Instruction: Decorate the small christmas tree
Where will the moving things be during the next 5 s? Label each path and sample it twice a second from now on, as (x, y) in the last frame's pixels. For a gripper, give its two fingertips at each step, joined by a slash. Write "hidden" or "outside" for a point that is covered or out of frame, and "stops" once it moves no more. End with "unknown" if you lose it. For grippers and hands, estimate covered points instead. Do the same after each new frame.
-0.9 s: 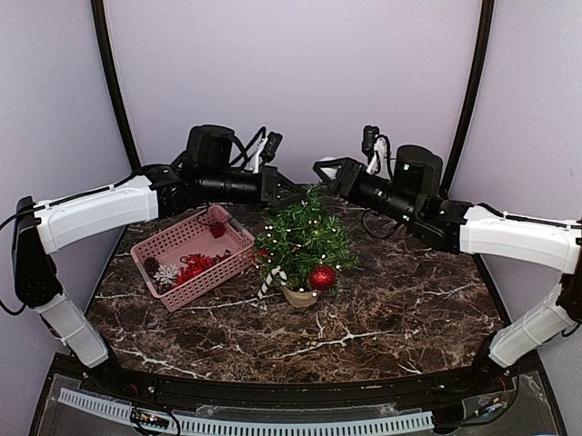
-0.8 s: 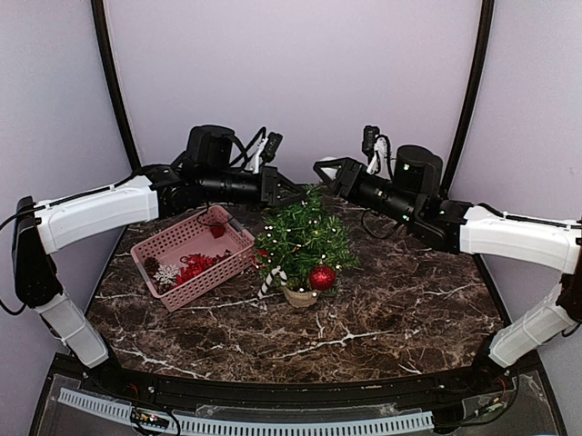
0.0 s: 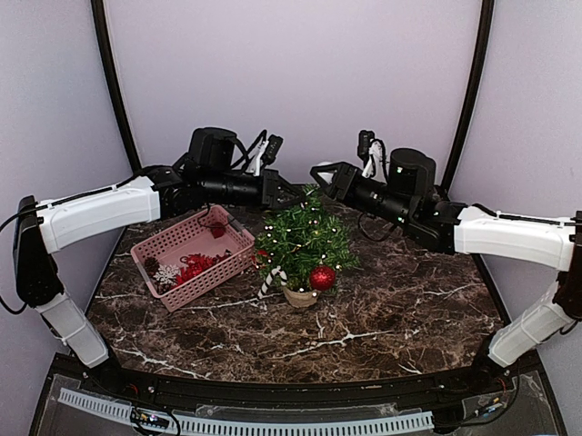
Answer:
robot's left gripper: (304, 199)/(304, 199) (304, 196)/(305, 196) (303, 194)/(304, 194) (301, 185)/(301, 184) (302, 186)/(302, 186) (303, 183)/(303, 183) (304, 188)/(304, 188) (303, 192)/(304, 192) (302, 198)/(303, 198) stops

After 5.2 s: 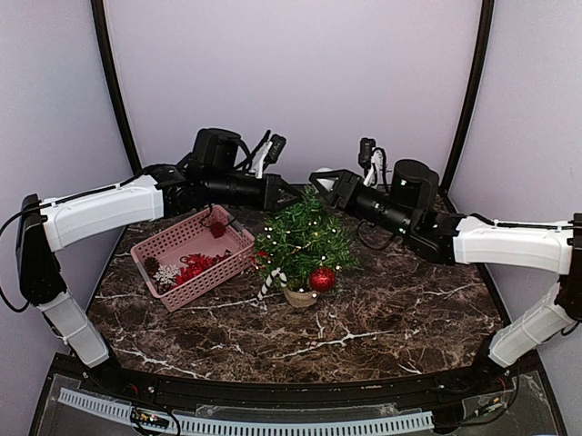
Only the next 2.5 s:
white ball ornament: (325, 180) (324, 209) (328, 204) stops
robot's left gripper: (301, 199)/(302, 199) (293, 193)/(299, 194) (266, 185)/(288, 187) (213, 172)/(237, 170) (132, 221)/(154, 212) (111, 243)/(137, 236)
robot's right gripper: (310, 179)/(321, 185) (312, 180)/(329, 191) (327, 178)/(348, 190) (356, 170)/(387, 180) (422, 211)/(449, 222) (457, 231)/(485, 242)

